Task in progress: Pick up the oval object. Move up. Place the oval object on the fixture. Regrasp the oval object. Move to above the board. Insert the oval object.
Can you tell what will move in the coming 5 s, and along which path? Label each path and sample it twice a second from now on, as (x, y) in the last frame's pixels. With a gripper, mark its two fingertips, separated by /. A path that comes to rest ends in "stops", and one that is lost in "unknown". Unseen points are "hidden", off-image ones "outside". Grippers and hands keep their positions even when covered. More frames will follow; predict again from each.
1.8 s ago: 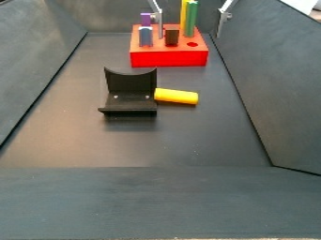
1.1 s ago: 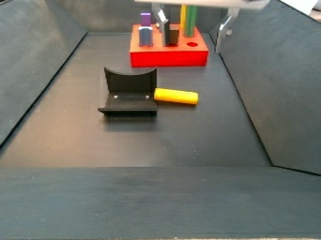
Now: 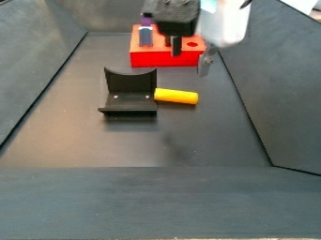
yellow oval peg: (176, 96) (176, 96) (176, 96) (176, 96) (176, 96) (176, 96) (176, 96) (177, 97) (178, 96) (178, 83) (179, 67)
gripper: (177, 56)/(200, 74) (180, 60)/(193, 79) (179, 69)/(185, 89) (184, 76)/(181, 96) (180, 85)/(175, 104) (181, 89)/(177, 109) (182, 91)/(179, 111) (183, 97)/(182, 106) (183, 96)/(181, 105) (183, 85)/(182, 94) (184, 68)/(183, 76)

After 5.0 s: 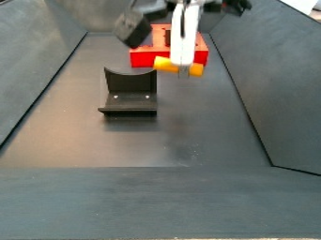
yellow oval peg: (179, 67) (181, 40) (182, 18) (159, 18) (137, 19) (120, 21) (122, 23) (128, 24) (131, 29) (133, 41) (131, 73)
gripper: (184, 68)/(183, 76) (187, 44)/(186, 52) (187, 23)/(187, 30) (162, 22)/(168, 30) (138, 23)/(149, 30) (118, 23)/(134, 29) (115, 21)/(134, 27) (118, 20)/(138, 22) (119, 21)/(138, 21) (124, 38)/(142, 38) (122, 69)/(138, 68)

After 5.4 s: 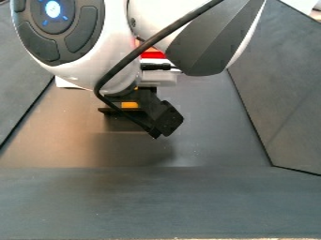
gripper: (115, 83)/(144, 83) (108, 65)/(145, 65) (104, 39)/(145, 40) (105, 6)/(146, 4) (105, 8)/(146, 5) (105, 11)/(147, 5) (105, 11)/(148, 6) (105, 8)/(149, 5) (104, 6)/(149, 4) (110, 34)/(152, 31) (113, 61)/(152, 58)

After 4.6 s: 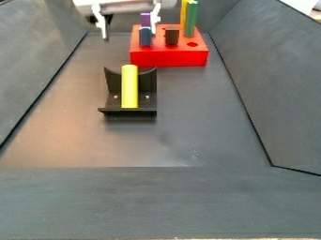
yellow oval peg: (129, 88) (129, 88) (131, 88) (121, 63) (110, 26) (104, 5) hidden hidden hidden hidden hidden
gripper: (111, 40)/(152, 37) (114, 67)/(151, 64) (121, 81)/(143, 79) (113, 56)/(130, 56) (102, 18)/(120, 17) outside outside outside outside outside outside

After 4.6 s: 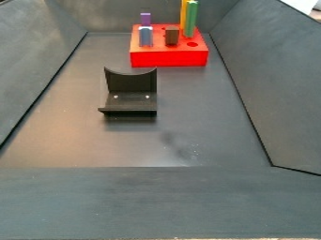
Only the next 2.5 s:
yellow oval peg: hidden hidden hidden (166, 12) (166, 16) (168, 22)
gripper: outside outside (159, 2)/(170, 2) (159, 8)/(170, 8) (162, 10)/(173, 11) (162, 17)/(172, 17)

